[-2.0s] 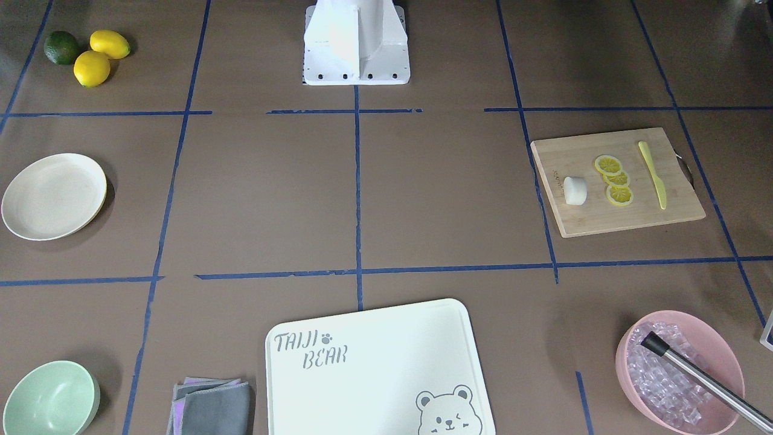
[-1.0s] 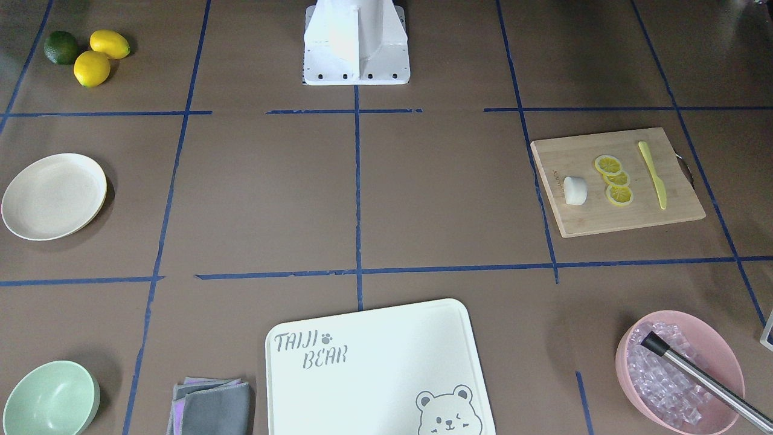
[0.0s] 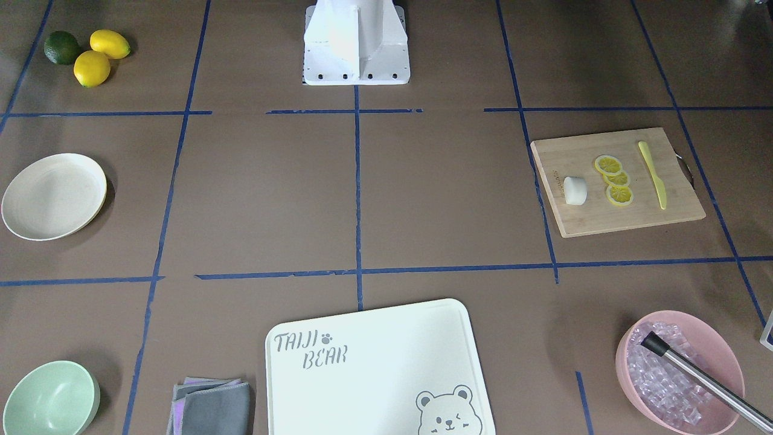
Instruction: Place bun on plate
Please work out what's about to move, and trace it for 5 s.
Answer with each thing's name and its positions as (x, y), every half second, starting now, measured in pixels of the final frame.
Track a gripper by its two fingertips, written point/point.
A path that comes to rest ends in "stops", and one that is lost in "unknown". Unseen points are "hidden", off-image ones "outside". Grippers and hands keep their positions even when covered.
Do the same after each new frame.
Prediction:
cream round plate: (53, 196) (53, 196) (53, 196) (53, 196) (54, 196) (59, 196) (112, 194) (186, 193) (256, 191) (305, 192) (353, 193)
robot's right gripper: outside outside (9, 204)/outside (25, 199)/outside (22, 199)/outside (12, 200)/(9, 200) (18, 183)/(16, 183) (82, 184)/(80, 184) (219, 189)/(218, 189) (295, 185)/(294, 185) (313, 187)/(312, 187)

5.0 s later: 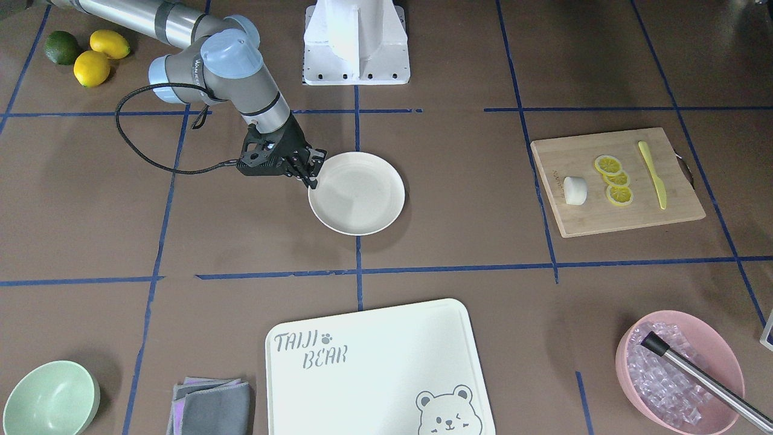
robot's left gripper: outside outside outside/(768, 123) (697, 141)/(655, 140) (626, 168)/(586, 169) (594, 193)/(555, 194) (595, 191)/(557, 193) (597, 187)/(559, 188) (594, 189)/(560, 190) (586, 190)/(562, 191) (581, 190)/(566, 190)
robot's right gripper: (314, 188)/(312, 188) (318, 190)/(301, 190) (302, 187)/(261, 185) (230, 206)/(181, 204) (142, 203)/(83, 205) (106, 197)/(46, 201) (102, 197)/(41, 200) (101, 195)/(40, 198) (97, 195)/(35, 199) stops

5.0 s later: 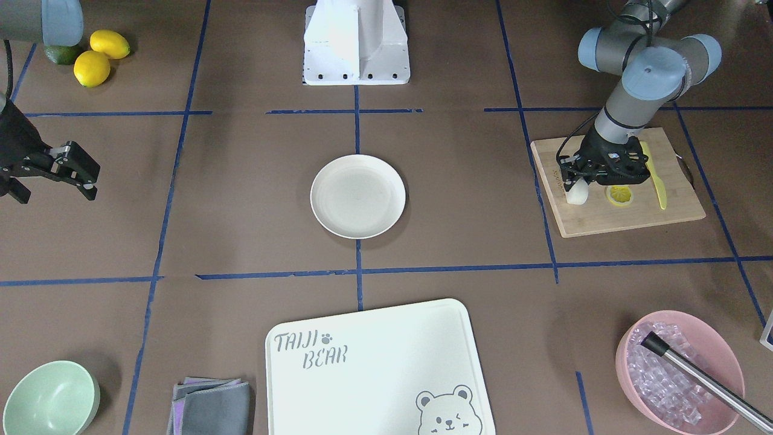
small white bun: (577, 191) (572, 185) (514, 179) (422, 175) (365, 187) (357, 196) stops
robot's left gripper: (581, 190)/(567, 190) (577, 185)/(566, 186) (541, 173)/(530, 175) (429, 165)/(418, 167) (365, 180)/(354, 182) (362, 195)/(349, 198) (370, 194)/(342, 198) (395, 186)/(352, 191) (500, 176)/(453, 173) (659, 178)/(608, 168) outside/(750, 160)
robot's right gripper: (92, 196)/(30, 199) (92, 195)/(29, 198) (90, 193)/(28, 196) (82, 193)/(20, 195) (77, 193)/(15, 194) (74, 193)/(12, 194) (72, 193)/(10, 194) (58, 193)/outside outside outside outside

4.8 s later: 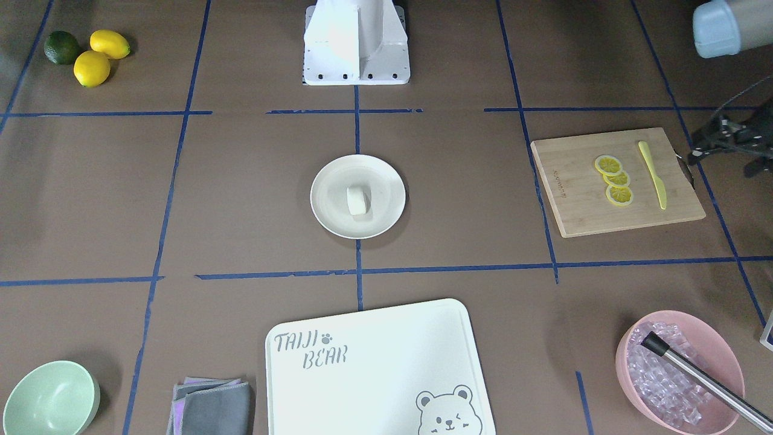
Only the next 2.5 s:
robot's left gripper: (740, 174)/(687, 163) outside outside stops

